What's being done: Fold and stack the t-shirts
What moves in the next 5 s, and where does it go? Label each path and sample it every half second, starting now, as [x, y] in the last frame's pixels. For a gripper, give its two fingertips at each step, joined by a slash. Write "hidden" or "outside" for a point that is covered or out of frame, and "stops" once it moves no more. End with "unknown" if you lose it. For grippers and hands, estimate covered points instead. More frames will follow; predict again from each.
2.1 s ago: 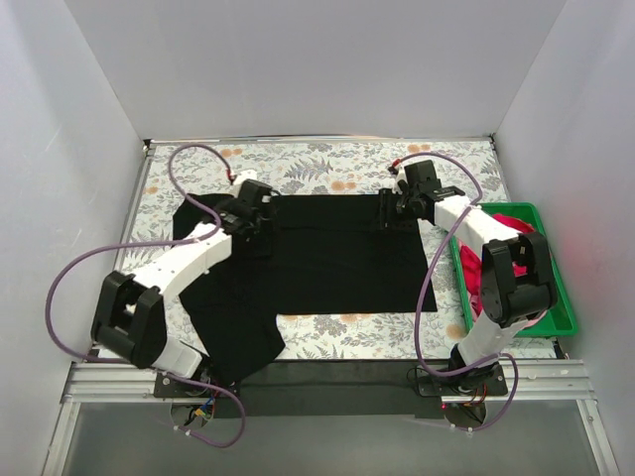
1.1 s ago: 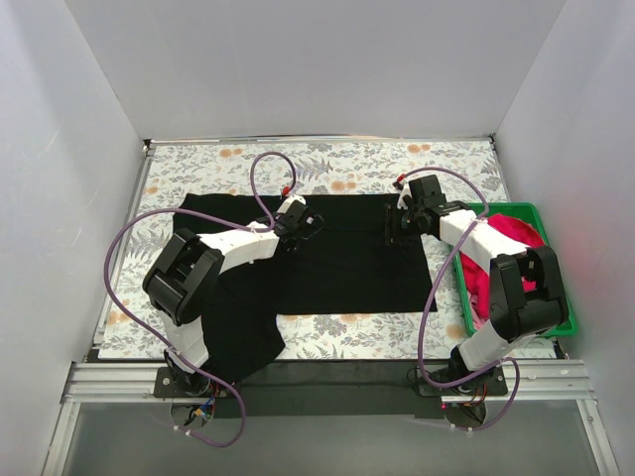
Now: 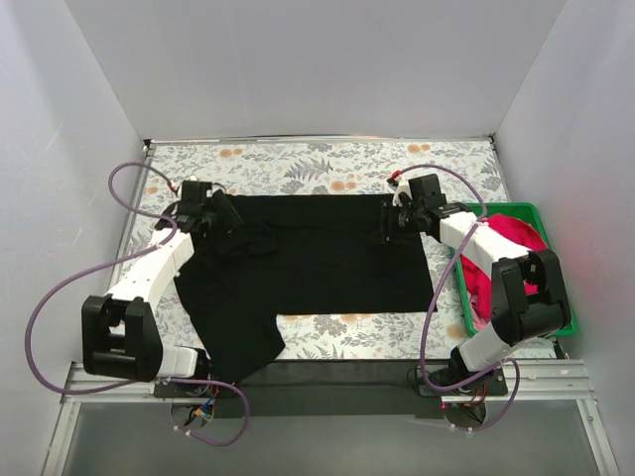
robot's left gripper: [217, 239]/[240, 224] [221, 253]/[242, 238] [222, 254]/[243, 241] [224, 256]/[245, 244] [230, 253]/[241, 247] [229, 243]/[232, 241] [221, 259]/[224, 257] [207, 258]/[216, 253] [208, 252]/[227, 239] [242, 248]/[262, 240] [255, 248]/[269, 244]
robot's right gripper: [367, 241]/[378, 241] [300, 232]/[307, 231] [276, 242]/[282, 242] [271, 240]/[276, 240] [273, 244]/[274, 244] [274, 242]/[274, 242] [278, 247]/[282, 247] [303, 244]/[310, 242] [364, 217]/[372, 217] [375, 217]/[383, 217] [377, 225]/[385, 226]

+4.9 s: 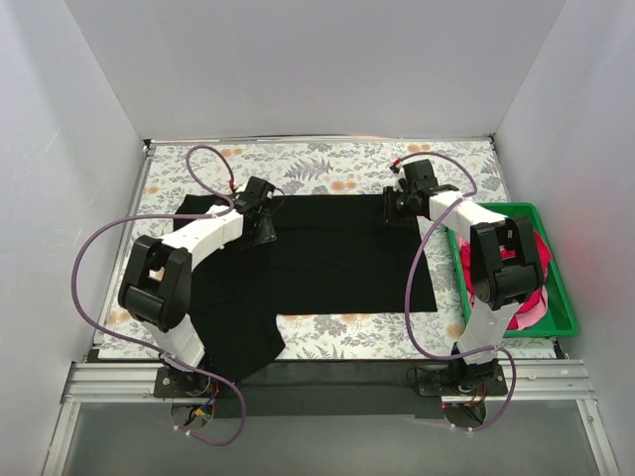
black t-shirt: [294, 266] [294, 266] [294, 266] [294, 266] [294, 266] [293, 266] [289, 265] [289, 265] [290, 260] [292, 254] [296, 248]
robot's left gripper: [252, 246]/[267, 242] [261, 254]/[265, 253] [270, 245]/[273, 244] [275, 250]/[286, 245] [216, 211]/[233, 197] [201, 209]/[209, 202] [186, 210]/[197, 199] [184, 207]/[197, 195] [187, 211]/[200, 200] [200, 193]/[214, 182] [194, 194]/[215, 176]
robot's right gripper: [377, 225]/[384, 226] [379, 231]/[387, 231] [380, 229]/[388, 230] [381, 226]/[390, 227] [402, 201]/[412, 203] [402, 202]/[409, 204] [404, 195]/[411, 198] [389, 190]/[397, 193] [379, 209]/[386, 211] [397, 191]/[406, 193] [406, 181]/[419, 183]

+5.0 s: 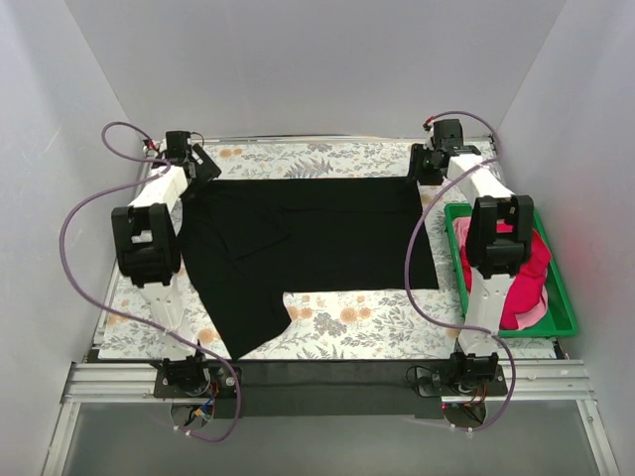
robot's left gripper: [194, 194]/[215, 176] [182, 257]/[201, 236] [192, 286]/[206, 271] [191, 291]/[203, 279] [196, 284]/[198, 282] [196, 287]/[199, 285] [196, 289]/[199, 286] [197, 290]/[199, 288] [196, 290]/[198, 288] [193, 282]/[196, 280] [192, 260]/[194, 257]
robot's right gripper: [406, 181]/[419, 183] [415, 234]/[432, 235] [420, 268]/[435, 269] [420, 271]/[435, 273] [422, 276]/[436, 278] [427, 288]/[439, 291] [430, 286]/[441, 289] [431, 279]/[442, 282] [433, 281]/[439, 283] [438, 274]/[439, 274] [435, 247]/[436, 248]

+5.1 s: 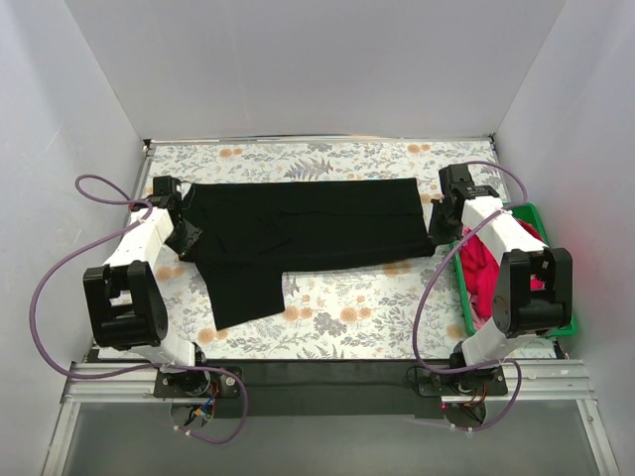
black t-shirt: [295, 236] [298, 228] [298, 226] stops
robot's left gripper: [192, 253]/[194, 251] [194, 241]/[196, 239] [195, 236]/[197, 234] [197, 235]/[199, 232] [196, 233]/[198, 231] [195, 233]/[197, 231] [194, 232]/[197, 229] [180, 242]/[199, 221] [210, 289]/[230, 271] [221, 300]/[236, 288] [230, 276]/[233, 274]
robot's right gripper: [434, 243]/[436, 243] [433, 235]/[434, 235] [432, 230]/[433, 230] [430, 231]/[431, 231] [428, 231]/[429, 231] [428, 228]/[429, 228] [425, 230]/[426, 230] [417, 216]/[432, 219] [366, 238]/[380, 236] [330, 256]/[341, 252] [337, 258]/[349, 254]

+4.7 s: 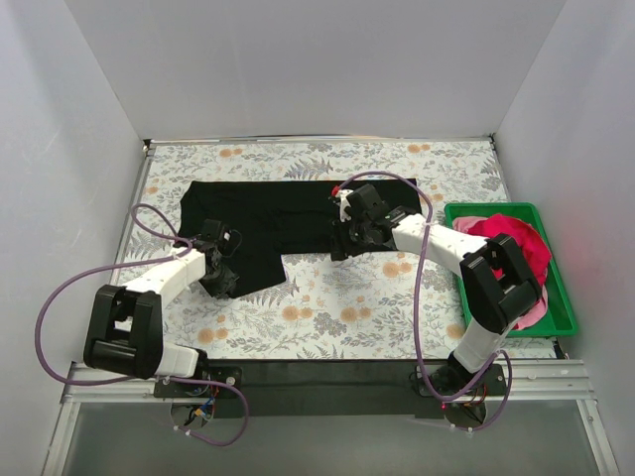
robot's left gripper: [226, 296]/[231, 293] [235, 235]/[238, 233] [244, 186]/[247, 184] [251, 179]/[253, 177] [242, 174]/[245, 172] [241, 173]/[243, 171] [240, 173]/[242, 171] [236, 173]/[239, 171] [228, 179]/[246, 162] [232, 218]/[244, 207] [239, 215]/[248, 207]
robot's right gripper: [332, 258]/[343, 253] [344, 255]/[356, 250] [360, 263]/[382, 254] [370, 266]/[393, 257] [396, 235]/[412, 233] [392, 233]/[400, 232] [391, 231]/[399, 230] [395, 221]/[406, 221] [393, 222]/[409, 223] [394, 230]/[411, 231] [395, 234]/[411, 235]

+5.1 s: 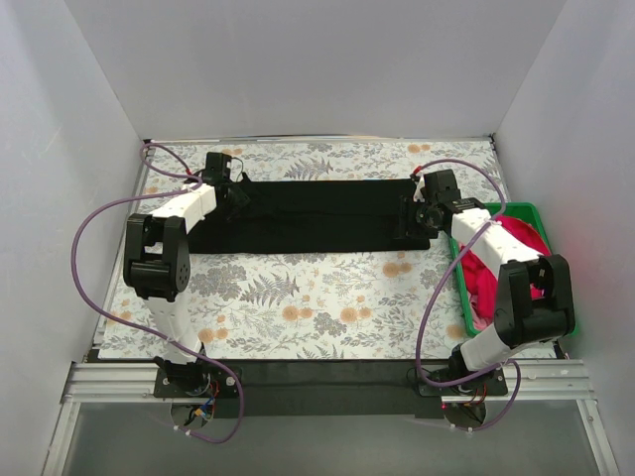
robot's left gripper: [239, 216]/[248, 208] [242, 221]/[247, 216] [249, 216]/[251, 214] [254, 225]/[257, 220] [234, 228]/[244, 210] [227, 206]/[233, 198] [231, 199]/[239, 191] [226, 197]/[239, 188] [224, 194]/[229, 190] [225, 192]/[230, 187] [228, 198]/[237, 192]

